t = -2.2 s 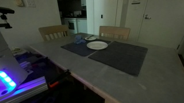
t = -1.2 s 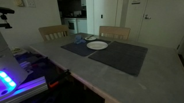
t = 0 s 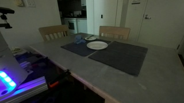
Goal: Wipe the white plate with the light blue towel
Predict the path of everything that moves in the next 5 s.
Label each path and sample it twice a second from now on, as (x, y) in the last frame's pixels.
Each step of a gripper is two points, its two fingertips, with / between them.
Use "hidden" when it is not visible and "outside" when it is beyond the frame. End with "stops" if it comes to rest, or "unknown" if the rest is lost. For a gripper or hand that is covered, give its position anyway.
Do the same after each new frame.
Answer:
gripper: (75, 0)/(65, 4) (75, 0)/(65, 4) (73, 6)/(64, 8) (73, 16)/(64, 16) (78, 26)/(69, 26) (79, 27)/(71, 27) (79, 28)/(71, 27) (80, 30)/(72, 29) (81, 35)/(74, 34) (81, 38)/(74, 37) (80, 40)/(74, 38)

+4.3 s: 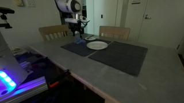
light blue towel: (79, 40) (79, 40) (79, 40) (79, 39) (79, 39) (84, 36) (90, 34) (98, 34) (98, 35) (98, 36) (97, 36)
gripper: (81, 38)/(74, 36) (80, 39)/(74, 38) (79, 40)/(75, 39) (78, 40)/(77, 40) (78, 39)/(77, 39) (82, 35)/(81, 35) (89, 33)/(88, 33) (97, 34)/(96, 34) (100, 34)/(99, 34) (96, 37)/(95, 37) (96, 37)/(95, 37)

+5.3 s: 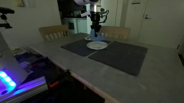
light blue towel: (97, 36) (97, 38) (98, 43) (96, 45) (94, 44) (92, 44) (94, 44) (98, 44) (102, 44) (100, 45) (95, 44)
gripper: (96, 37)/(95, 37) (96, 38)/(95, 38) (97, 44)/(97, 44) (93, 47)/(93, 47) (90, 46)/(89, 46) (91, 46)/(90, 46) (93, 46)/(92, 45) (96, 45)/(96, 45) (101, 46)/(101, 46) (98, 47)/(97, 47) (93, 46)/(93, 46)

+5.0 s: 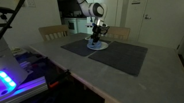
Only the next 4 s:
light blue towel: (95, 44) (97, 44) (99, 44) (100, 44) (94, 41) (89, 39) (85, 40) (82, 40) (80, 40)
gripper: (93, 46)/(93, 46) (97, 45)/(97, 44) (103, 45)/(102, 45) (97, 47)/(97, 47) (91, 46)/(91, 45) (87, 40)/(86, 39) (80, 37)/(79, 37) (79, 41)/(78, 40) (79, 41)/(78, 41)

